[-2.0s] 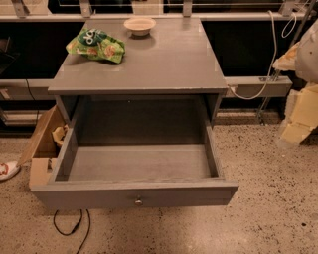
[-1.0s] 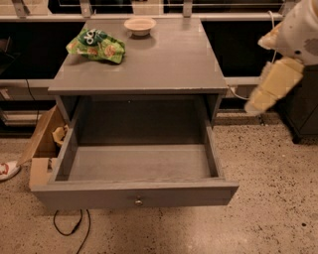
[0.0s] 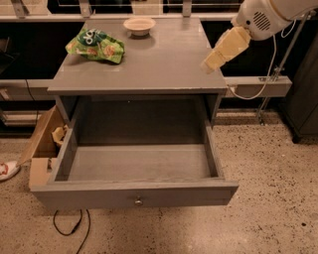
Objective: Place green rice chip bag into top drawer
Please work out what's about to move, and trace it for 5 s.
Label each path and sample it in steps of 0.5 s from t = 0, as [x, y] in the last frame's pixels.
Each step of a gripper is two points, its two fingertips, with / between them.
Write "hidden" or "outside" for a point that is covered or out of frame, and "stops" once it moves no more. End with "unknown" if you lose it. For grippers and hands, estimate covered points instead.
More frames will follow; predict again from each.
robot gripper with yellow fingers: [205, 70]/[204, 64] [185, 64]/[184, 58] [166, 57]/[164, 52] [145, 51]/[143, 46] [121, 48]/[120, 42] [114, 51]/[114, 43] [106, 54]/[107, 44] [100, 56]/[102, 44] [95, 57]/[97, 43] [90, 58]/[93, 42] [86, 59]/[88, 42]

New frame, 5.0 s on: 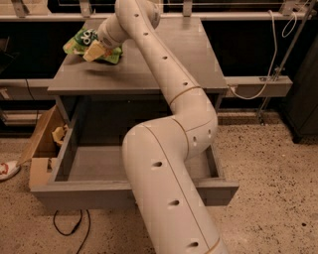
green rice chip bag: [92, 46] [87, 48] [82, 50] [85, 37] [97, 24] [103, 37] [107, 55] [108, 62] [109, 69] [113, 76] [120, 85]
robot gripper with yellow fingers: [86, 59]/[88, 42] [85, 55]/[87, 44] [84, 52]/[86, 47] [89, 35]/[91, 31] [101, 22]/[103, 18] [104, 33]/[105, 29] [106, 50]/[107, 45] [108, 58]/[109, 53] [110, 65]/[111, 60] [113, 73]/[115, 68] [121, 82]/[123, 76]

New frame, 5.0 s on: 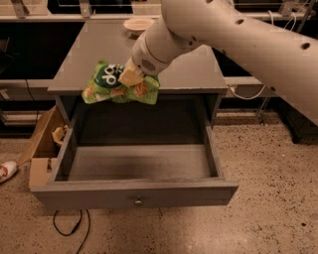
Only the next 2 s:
green rice chip bag: [120, 85] [121, 116] [125, 138] [130, 142] [135, 143]
robot gripper with yellow fingers: [121, 82]/[123, 76] [122, 113]/[123, 108] [126, 136]/[128, 131] [131, 140]/[133, 135] [135, 139]/[137, 135]

